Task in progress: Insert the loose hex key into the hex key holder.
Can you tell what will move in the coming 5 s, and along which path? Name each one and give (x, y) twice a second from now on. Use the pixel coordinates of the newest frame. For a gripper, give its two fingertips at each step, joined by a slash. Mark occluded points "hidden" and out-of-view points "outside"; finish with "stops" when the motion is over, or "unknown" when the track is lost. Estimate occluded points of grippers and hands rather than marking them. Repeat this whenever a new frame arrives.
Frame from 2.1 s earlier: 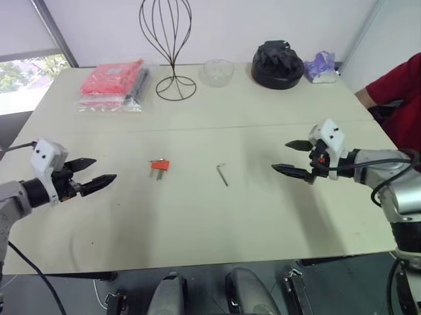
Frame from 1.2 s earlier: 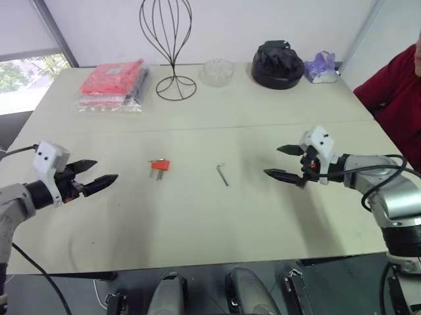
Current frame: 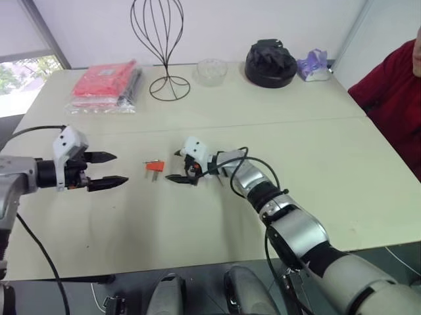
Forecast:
orange hex key holder with keys: (154, 168) (153, 169) (148, 173) (153, 156) (159, 134) (168, 117) (173, 113) (173, 112) (177, 112) (172, 123) (169, 133)
left gripper: (118, 157)/(129, 179) (112, 160)/(129, 180) (109, 163)/(128, 182) (114, 155)/(133, 172) (121, 145)/(139, 160) (135, 129)/(151, 142) (172, 112)/(184, 125) (179, 107)/(189, 116) (186, 109)/(192, 113) (181, 120)/(186, 124) (178, 130)/(183, 134)
right gripper: (174, 154)/(164, 177) (163, 160)/(153, 175) (156, 167)/(151, 176) (161, 154)/(157, 155) (168, 137)/(165, 128) (179, 121)/(174, 106) (186, 116)/(180, 103) (186, 116)/(180, 102) (190, 121)/(184, 103) (220, 142)/(209, 140) (229, 155)/(219, 166)

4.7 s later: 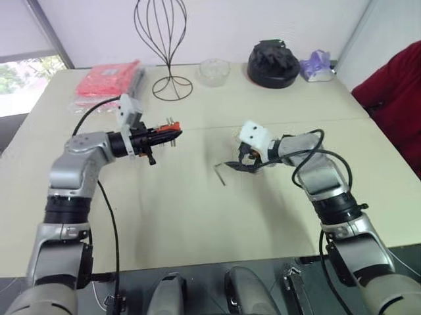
orange hex key holder with keys: (168, 130) (169, 136) (167, 139) (172, 130) (191, 109) (198, 109) (197, 109) (196, 109) (197, 111) stops
silver L-shaped hex key: (219, 174) (217, 175) (216, 175) hidden (203, 72) (205, 79) (206, 79) (202, 80) stops
left gripper: (178, 127)/(183, 131) (178, 132)/(183, 136) (176, 135)/(182, 139) (180, 126)/(186, 129) (201, 106)/(206, 110) (207, 106)/(212, 110) (206, 106)/(212, 110) (206, 106)/(211, 110) (206, 108)/(211, 112) stops
right gripper: (237, 150)/(224, 163) (224, 159)/(216, 168) (216, 163)/(212, 168) (212, 118)/(208, 121) (201, 57)/(197, 60) (203, 64)/(200, 66) (204, 64)/(200, 67) (200, 64)/(196, 67) (199, 66)/(196, 68) stops

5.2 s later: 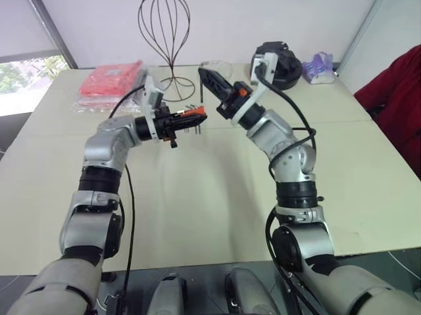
left gripper: (203, 112)/(208, 116) (201, 109)/(207, 113) (203, 110)/(209, 114) (203, 110)/(208, 114) (200, 111)/(205, 115) (197, 113)/(203, 117) (196, 114)/(202, 118) (197, 113)/(202, 117) stops

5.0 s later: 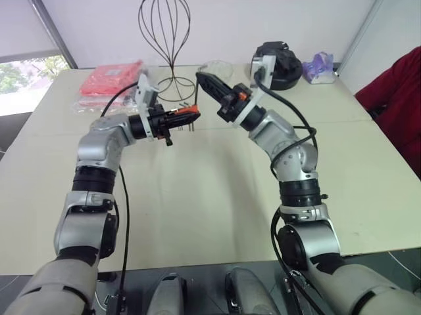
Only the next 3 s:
silver L-shaped hex key: (197, 84) (198, 87) (197, 89) (196, 91) (195, 93) (195, 95) (191, 110)
right gripper: (199, 72)/(195, 73) (201, 75)/(197, 77) (201, 76)/(197, 79) (200, 78)/(196, 80) (199, 79)/(195, 82) (198, 83)/(194, 85) (193, 96)/(186, 100)

